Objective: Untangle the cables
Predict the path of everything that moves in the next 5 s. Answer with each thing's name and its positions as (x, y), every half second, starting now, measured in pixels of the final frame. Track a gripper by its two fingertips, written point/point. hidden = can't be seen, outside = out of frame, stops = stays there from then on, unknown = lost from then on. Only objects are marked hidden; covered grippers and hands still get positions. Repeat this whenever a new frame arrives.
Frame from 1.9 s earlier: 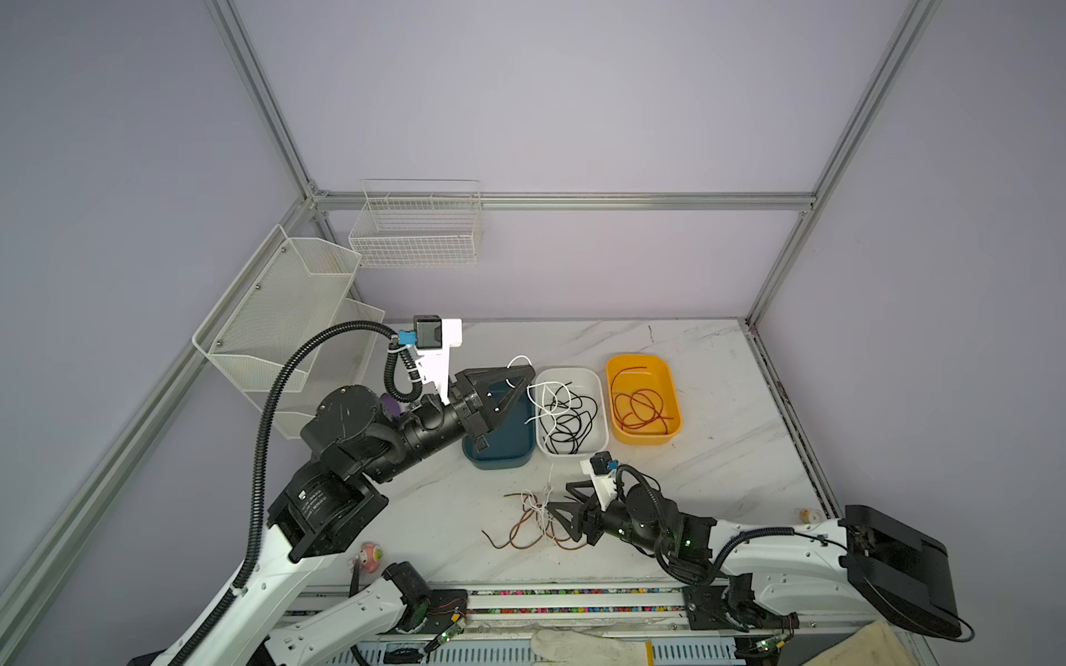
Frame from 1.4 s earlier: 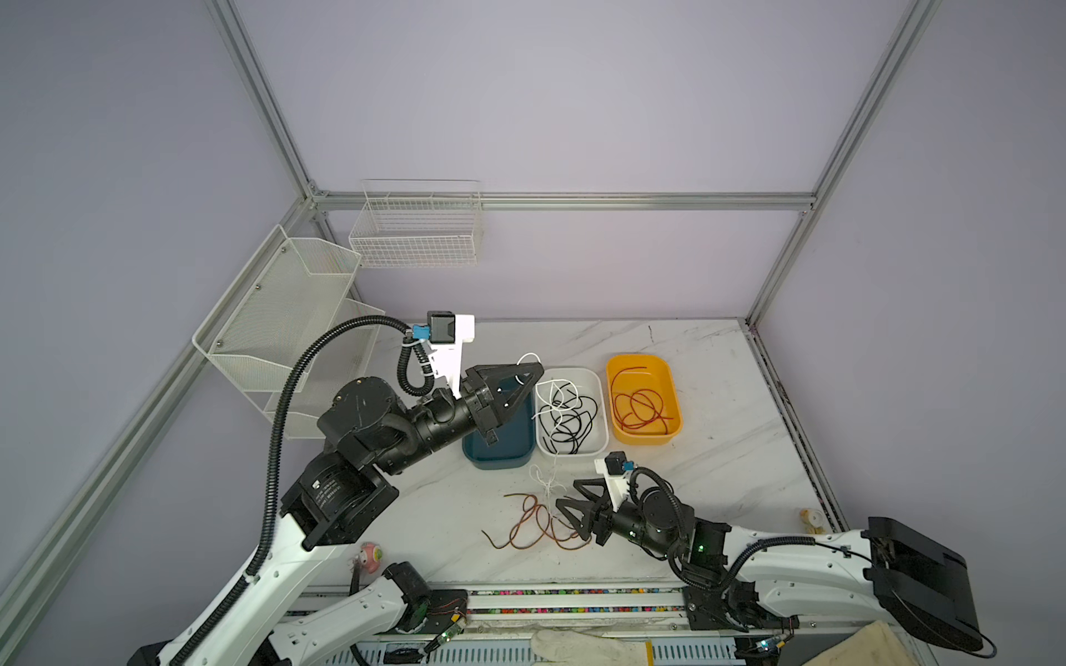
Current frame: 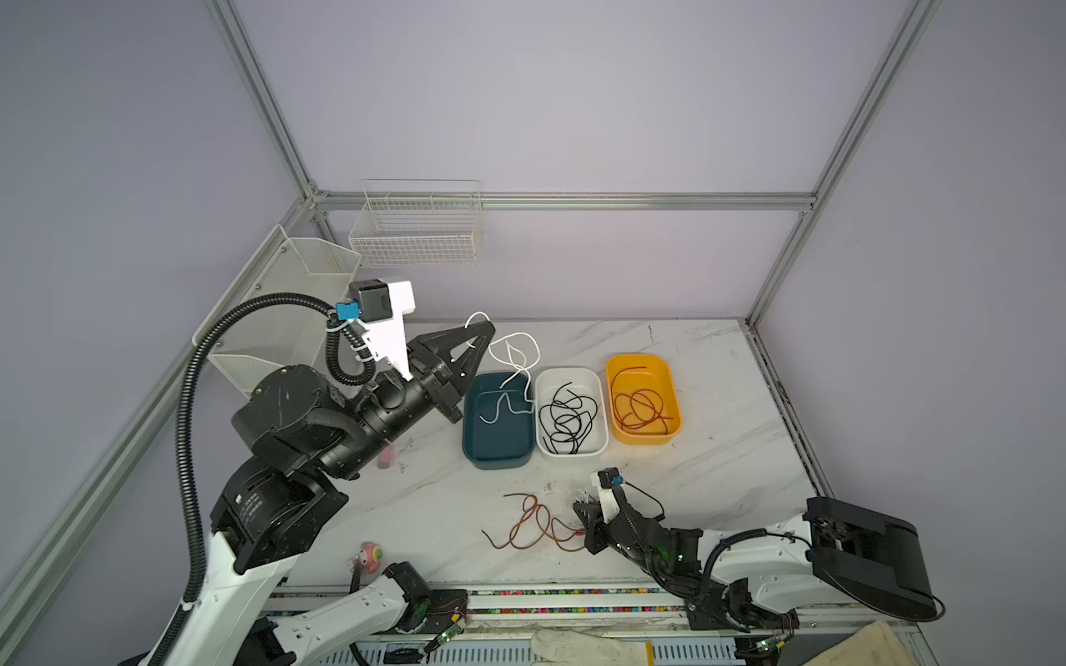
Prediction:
white cable: (510, 363) (507, 360) (509, 381) (507, 398) (508, 412) (505, 428) stops
robot's left gripper: (494, 324)/(496, 325) (498, 318)/(500, 319) (503, 342)/(505, 343) (504, 373)/(506, 373) (509, 393)/(511, 394) (506, 418)/(507, 418) (495, 434)/(508, 435) (483, 406)/(513, 406) (509, 423)/(536, 422) (554, 467)/(573, 467) (561, 475)/(575, 472)
robot's right gripper: (575, 506)/(576, 505) (578, 492)/(580, 491) (588, 484)/(590, 483) (584, 496)/(586, 494) stops

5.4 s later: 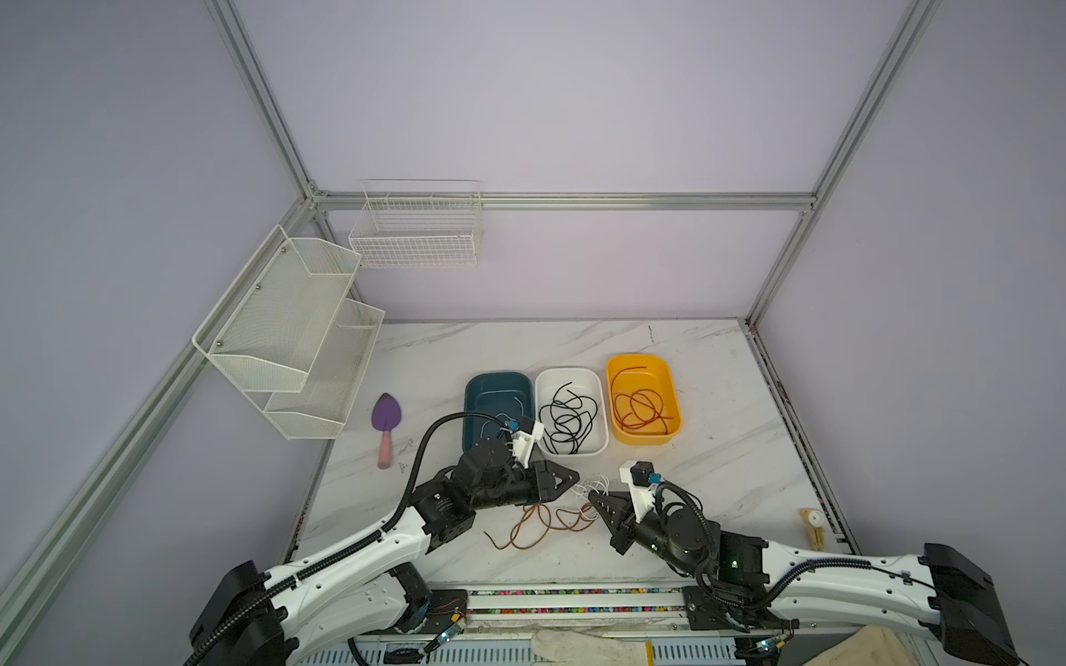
white cable: (588, 490) (590, 490) (568, 488) (570, 480) (571, 480) (575, 482) (577, 482) (573, 480) (566, 479) (551, 473) (521, 460)
white cable: (593, 490) (593, 490) (576, 491) (575, 490) (575, 490) (577, 490) (581, 489) (581, 485) (577, 486) (570, 486) (561, 495)
robot's left gripper: (570, 479)/(578, 477) (574, 485)/(576, 484) (553, 486)/(555, 486) (558, 472)/(559, 472) (560, 473)/(561, 473) (564, 473)/(565, 473) (570, 471)/(571, 471) (557, 471)/(559, 472) (548, 476)/(550, 476) (527, 466)/(528, 467) (520, 457)/(522, 457)

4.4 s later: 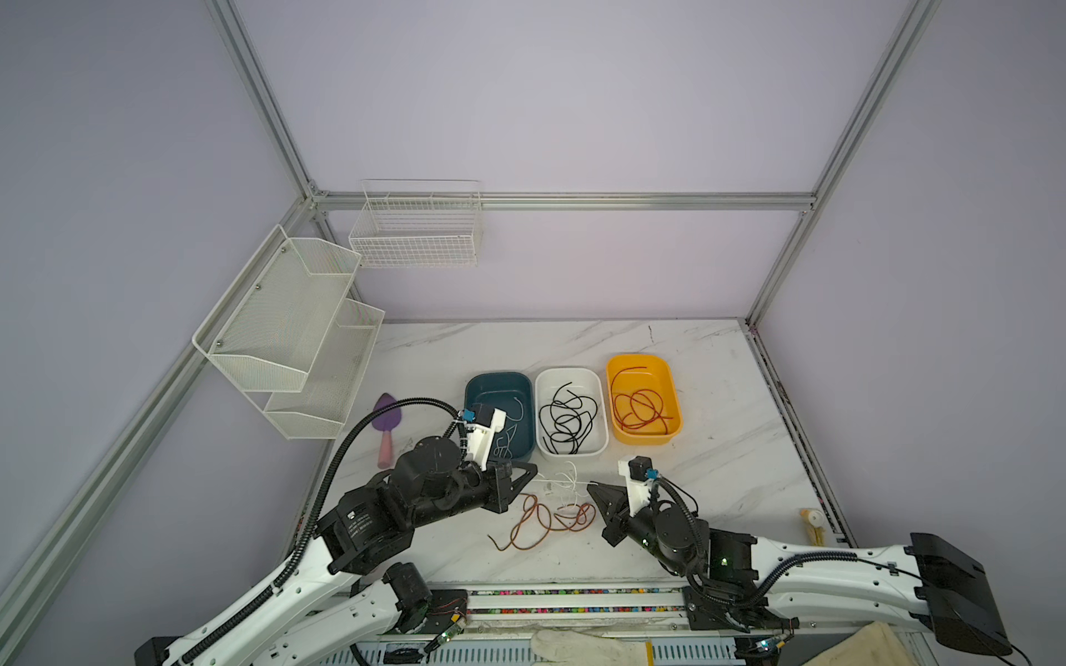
white cable: (556, 476) (527, 462) (534, 451) (518, 455) (541, 450) (518, 458) (533, 454) stops
robot's left gripper: (534, 468)/(535, 468) (518, 459)/(519, 460) (517, 432)/(519, 433) (523, 432)/(524, 432) (526, 434)/(527, 435) (531, 432)/(532, 433) (534, 436)/(535, 437) (535, 438)/(536, 438) (534, 439)/(535, 439) (530, 441)/(531, 442) (526, 444)/(527, 444)
robot's right gripper: (590, 485)/(590, 485) (587, 495)/(603, 482) (573, 511)/(590, 495) (566, 499)/(584, 482) (557, 490)/(576, 471) (572, 484)/(587, 468) (561, 472)/(571, 465) (559, 470)/(567, 467) (558, 469)/(564, 467) (561, 468)/(563, 467) (578, 464)/(578, 464)

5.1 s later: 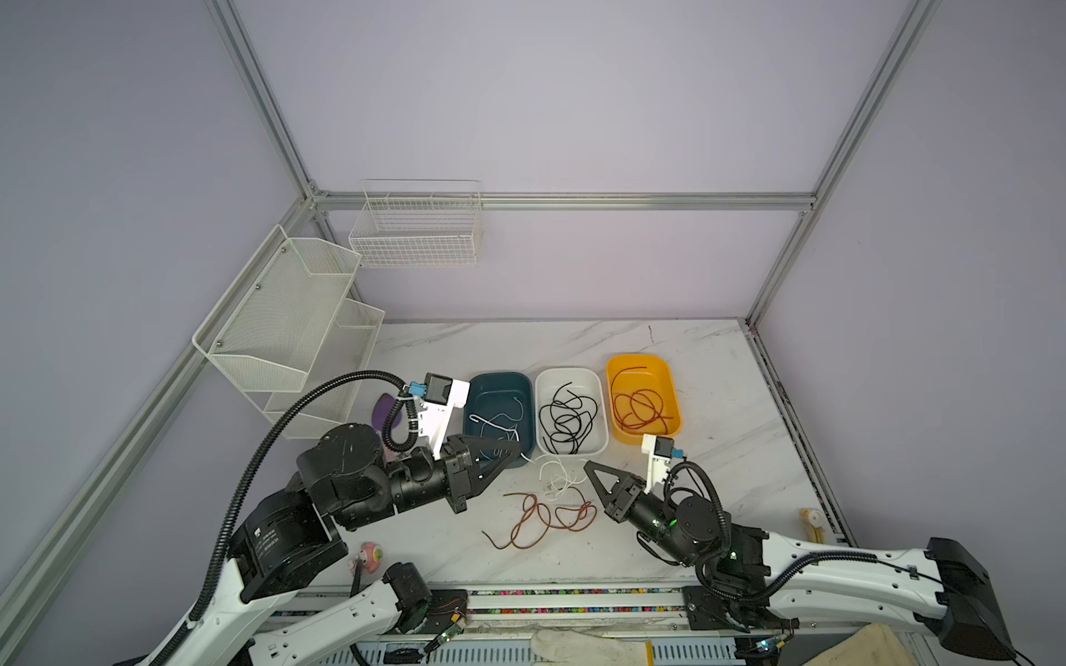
white cable: (533, 458) (505, 448) (488, 435) (486, 433) (494, 428) (504, 423) (508, 420) (508, 425) stops
white cable: (570, 486) (586, 488) (600, 485) (614, 479) (624, 471) (630, 468) (635, 470) (633, 474) (631, 477) (627, 480) (615, 479)
robot's left gripper: (521, 446)/(522, 447) (480, 441)/(482, 442) (459, 432)/(461, 433) (472, 422)/(474, 423) (495, 418)/(497, 419) (495, 402)/(497, 403) (501, 402)/(502, 403) (506, 405)/(508, 405) (499, 416)/(509, 417) (493, 414)/(514, 415) (475, 397)/(510, 401)
robot's right gripper: (587, 465)/(587, 465) (621, 469)/(621, 470) (623, 474)/(624, 474) (630, 463)/(630, 464) (643, 451)/(644, 451) (658, 444)/(659, 444) (655, 450)/(656, 450) (651, 456)/(652, 456) (648, 460)/(649, 460) (641, 463)/(641, 463) (634, 461)/(635, 461)

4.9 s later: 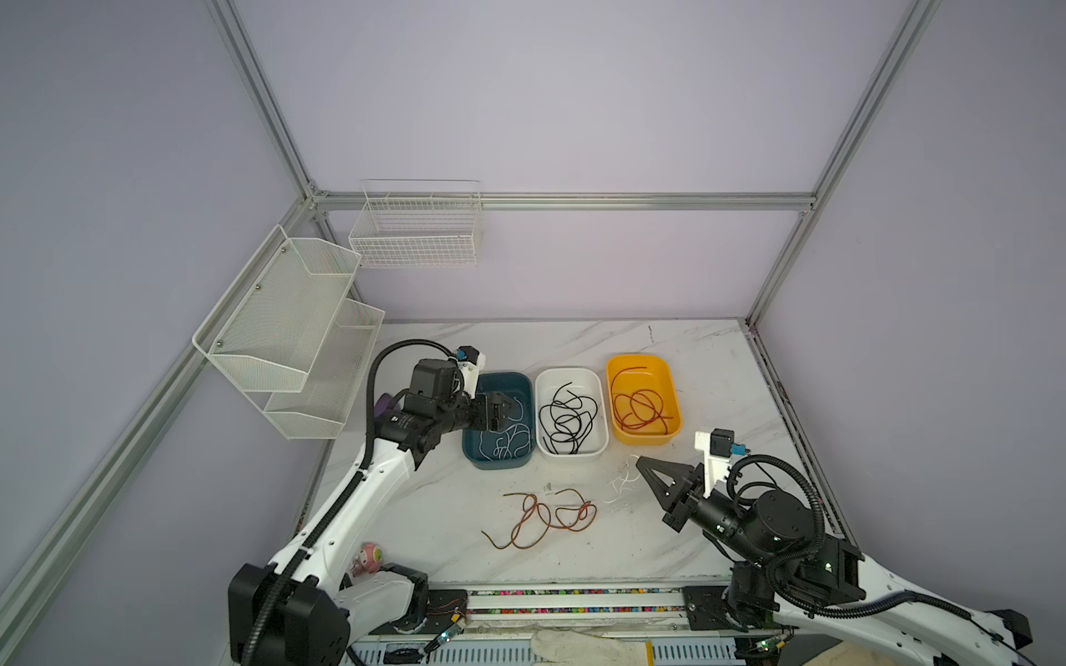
white cable: (621, 483) (588, 465) (555, 448) (526, 433) (505, 431) (499, 432) stops
robot's left gripper: (483, 402)/(513, 404) (428, 415)/(475, 417) (408, 428)/(457, 425) stops
robot's right gripper: (636, 462)/(637, 461) (614, 456)/(614, 455) (559, 431)/(560, 431) (531, 406)/(532, 406) (511, 396)/(512, 395) (497, 403)/(498, 402) (496, 411)/(498, 411) (494, 408)/(505, 405) (530, 407)/(546, 401) (570, 452)/(594, 442) (573, 501)/(598, 487)

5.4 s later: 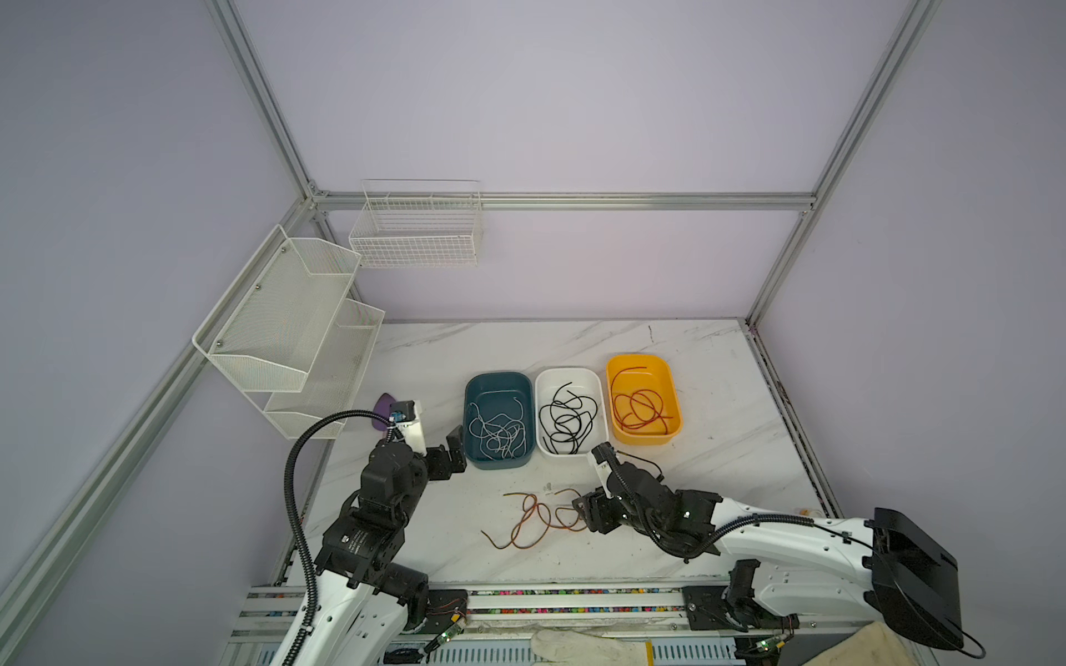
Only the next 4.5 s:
red cable: (570, 513) (570, 513) (571, 513) (570, 513) (570, 512) (570, 510) (582, 498) (603, 477) (629, 441) (640, 403)
robot's right gripper: (574, 504)/(596, 493) (574, 498)/(588, 491) (587, 481)/(589, 480) (582, 481)/(593, 477) (572, 494)/(582, 489) (576, 494)/(580, 493) (592, 480)/(594, 480) (615, 454)/(617, 453) (644, 423)/(646, 423) (656, 378)/(658, 378)

